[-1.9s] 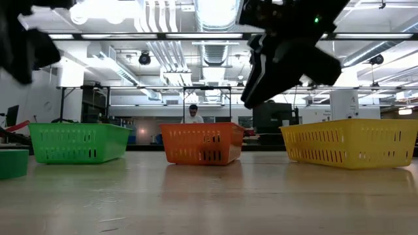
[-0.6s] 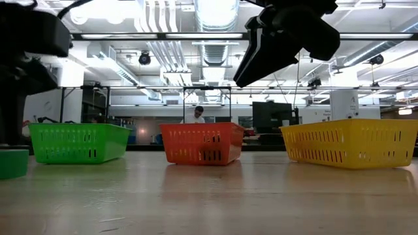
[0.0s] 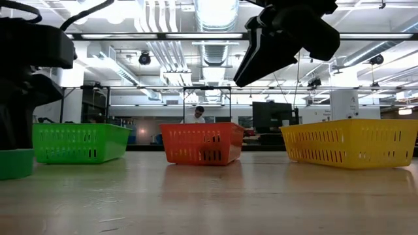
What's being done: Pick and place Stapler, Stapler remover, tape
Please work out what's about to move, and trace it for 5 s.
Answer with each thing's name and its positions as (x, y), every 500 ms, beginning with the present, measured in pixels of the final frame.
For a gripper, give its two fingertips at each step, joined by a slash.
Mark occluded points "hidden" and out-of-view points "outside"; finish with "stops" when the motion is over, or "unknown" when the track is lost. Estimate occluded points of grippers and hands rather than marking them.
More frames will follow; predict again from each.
green tape roll: (8, 164) (24, 162) (107, 65) hidden hidden hidden hidden hidden (266, 55) (308, 85) (349, 116)
robot's left gripper: (25, 154)/(11, 156) (40, 160)/(36, 161) (129, 65)/(129, 65) (147, 2)/(150, 1) outside outside outside outside outside outside outside
robot's right gripper: (238, 85)/(236, 82) (236, 83)/(234, 80) (220, 42)/(216, 45) (186, 1)/(182, 11) outside outside outside outside (212, 3)/(210, 7) (317, 92)/(316, 93) (362, 126)/(362, 127)

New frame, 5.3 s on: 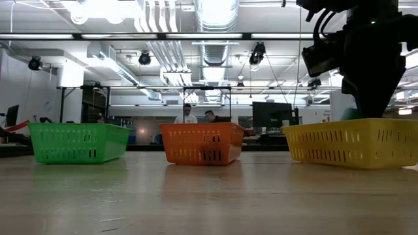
green tape roll: (361, 126) (360, 145) stops
robot's left gripper: outside outside outside (102, 49)/(93, 30) outside outside outside outside outside outside outside
robot's right gripper: (372, 131)/(371, 132) (373, 131)/(370, 133) (343, 103)/(340, 109) (302, 74)/(297, 83) (292, 73)/(288, 81) (292, 74)/(289, 82) (286, 70)/(283, 77) (259, 31)/(254, 40) outside outside outside

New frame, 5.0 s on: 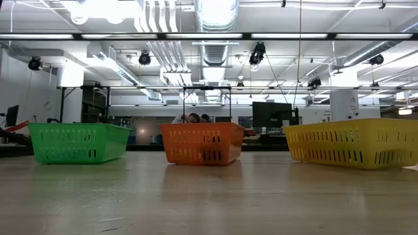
beige masking tape roll: hidden hidden hidden hidden hidden (345, 93) (358, 112) (362, 124) stops
robot's left gripper: outside outside outside outside outside outside outside outside outside (195, 15)/(195, 15) (188, 54)/(188, 54)
robot's right gripper: outside outside outside outside (300, 42)/(299, 45) (345, 101)/(345, 101) (361, 121)/(360, 120) (358, 119)/(355, 117) (316, 90)/(315, 92) (261, 33)/(261, 33) (255, 39)/(255, 39)

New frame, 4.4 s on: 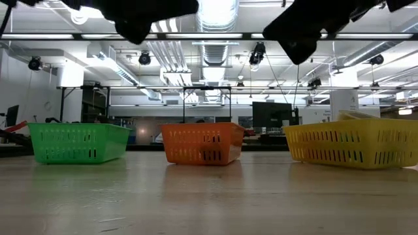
robot's left gripper: (193, 4)/(193, 4) (196, 50)/(196, 49) (149, 55)/(148, 55) (122, 46)/(122, 45) (115, 31)/(115, 31) (109, 30)/(109, 29) (104, 40)/(103, 39) (102, 63)/(102, 63) stops
robot's right gripper: (264, 40)/(264, 40) (254, 40)/(254, 40) (256, 47)/(256, 47) (267, 37)/(267, 37) (296, 52)/(296, 52) (317, 51)/(317, 51) (325, 72)/(325, 72) (329, 79)/(329, 79) stops

